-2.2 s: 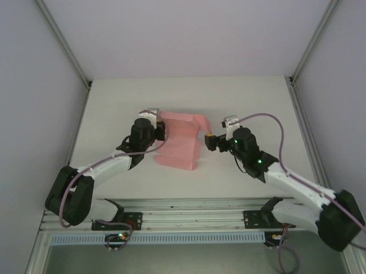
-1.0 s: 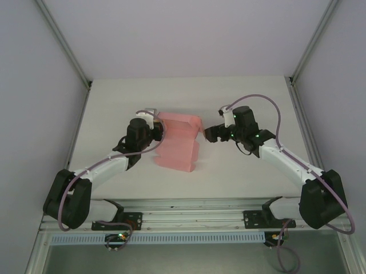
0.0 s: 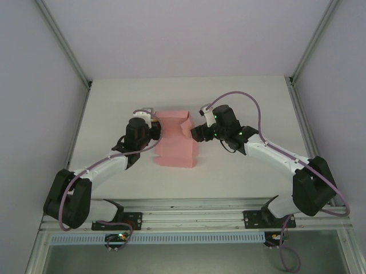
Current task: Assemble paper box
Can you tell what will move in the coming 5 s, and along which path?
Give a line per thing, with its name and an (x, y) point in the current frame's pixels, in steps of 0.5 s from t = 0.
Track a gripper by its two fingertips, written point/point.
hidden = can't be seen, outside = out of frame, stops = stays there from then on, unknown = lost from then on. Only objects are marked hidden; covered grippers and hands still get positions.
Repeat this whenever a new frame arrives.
pink paper box: (175, 139) (179, 139) (184, 139) (191, 136) (189, 137) (187, 138) (183, 142) (176, 151) (174, 155) (182, 153) (181, 153)
robot's left gripper: (158, 120)/(158, 120) (161, 120)/(161, 120) (164, 120)/(164, 120) (170, 118)/(170, 118) (171, 119)/(172, 119) (170, 121)/(171, 121) (170, 120)/(170, 120) (177, 126)/(177, 127) (185, 136)/(186, 136) (185, 130)/(188, 142) (186, 110)/(196, 128)
robot's right gripper: (193, 128)/(205, 122) (189, 128)/(199, 122) (195, 119)/(200, 117) (209, 114)/(212, 114) (208, 114)/(213, 114) (194, 117)/(212, 113) (199, 118)/(219, 113) (231, 128)/(252, 131) (237, 131)/(258, 135) (237, 135)/(257, 139) (226, 134)/(246, 134)

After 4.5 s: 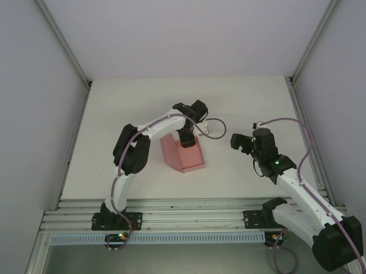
pink paper box: (182, 153) (181, 153) (181, 152) (181, 152) (178, 146) (184, 134) (192, 128) stops
robot's left gripper: (185, 130)/(188, 142) (186, 109)/(196, 127) (130, 111)/(151, 115) (118, 127)/(141, 128) (119, 129)/(141, 129) (119, 129)/(141, 129) (122, 126)/(144, 126) (140, 124)/(160, 127) (162, 110)/(176, 115) (170, 112)/(177, 116) (175, 113)/(180, 116)
robot's right gripper: (237, 135)/(257, 139) (226, 134)/(245, 133) (184, 141)/(192, 123) (181, 143)/(183, 128) (181, 137)/(182, 133) (195, 132)/(197, 131) (207, 140)/(210, 140) (201, 127)/(221, 127) (202, 112)/(218, 106) (207, 115)/(217, 109) (209, 116)/(216, 111)

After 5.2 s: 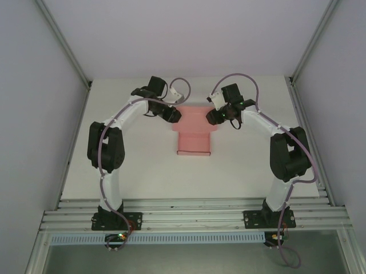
pink paper box: (195, 129) (193, 127) (194, 126) (194, 123) (196, 121) (196, 127) (197, 132) (198, 135) stops
robot's left gripper: (176, 115)/(180, 117) (178, 114)/(178, 114) (178, 110)/(178, 110) (177, 108)/(177, 108) (180, 105)/(180, 105) (181, 112)/(182, 112) (180, 124)/(183, 124) (181, 127)/(187, 128) (173, 128)/(190, 130) (168, 122)/(189, 127) (166, 107)/(185, 107)
robot's right gripper: (210, 116)/(216, 112) (211, 116)/(214, 114) (213, 114)/(213, 114) (212, 110)/(212, 110) (211, 107)/(212, 107) (211, 116)/(212, 116) (212, 129)/(213, 129) (211, 135)/(214, 134) (207, 137)/(223, 137) (211, 138)/(233, 138) (212, 115)/(233, 118)

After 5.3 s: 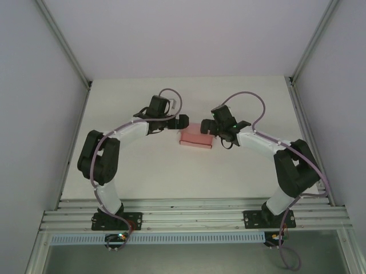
pink paper box: (197, 135) (197, 136) (198, 137) (198, 137) (195, 136) (193, 136) (197, 134) (207, 130) (210, 129) (210, 130) (206, 133)
robot's left gripper: (170, 120)/(187, 120) (175, 129)/(190, 128) (184, 130)/(188, 129) (180, 130)/(182, 129) (180, 129)/(181, 128) (179, 129)/(181, 128) (175, 125)/(186, 122) (191, 123)/(204, 139) (194, 121)/(202, 140) (199, 123)/(203, 138) (200, 129)/(202, 136)
robot's right gripper: (206, 124)/(225, 127) (206, 136)/(224, 139) (207, 134)/(225, 137) (206, 132)/(223, 136) (199, 128)/(212, 135) (197, 127)/(205, 132) (200, 125)/(204, 128) (215, 123)/(218, 128) (214, 124)/(217, 130) stops

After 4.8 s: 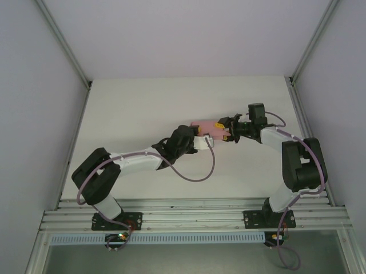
pink paper box: (209, 131) (202, 137) (194, 143) (189, 148) (187, 152) stops
robot's left gripper: (200, 127)/(202, 137) (199, 128)/(201, 136) (185, 134)/(187, 141) (180, 148)/(182, 155) (181, 148)/(183, 154) (182, 147)/(184, 154) (182, 147)/(184, 154) (182, 147)/(184, 154) (181, 147)/(183, 153) (181, 146)/(183, 153) (183, 138)/(188, 153)
robot's right gripper: (214, 125)/(216, 132) (212, 121)/(216, 135) (229, 111)/(240, 119) (215, 131)/(230, 126) (208, 141)/(219, 135) (205, 143)/(211, 140) (204, 138)/(209, 136) (204, 138)/(205, 138) stops

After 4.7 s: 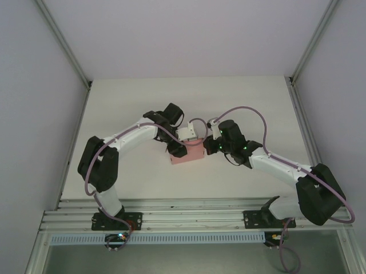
robot's left gripper: (182, 143)/(185, 152) (182, 133)/(189, 151) (163, 131)/(177, 143) (163, 142)/(170, 146) (165, 146)/(169, 148) (165, 145)/(165, 145) (166, 143)/(166, 143) (166, 145)/(167, 145) (168, 149)/(169, 149) (167, 149)/(173, 149) (158, 138)/(178, 141)
robot's right gripper: (203, 138)/(203, 138) (204, 139)/(204, 139) (203, 138)/(203, 138) (202, 138)/(202, 138) (202, 138)/(202, 138) (202, 138)/(202, 138) (202, 140)/(202, 140) (202, 140)/(202, 140) (203, 143)/(203, 143) (195, 145)/(206, 141) (193, 140)/(213, 133)

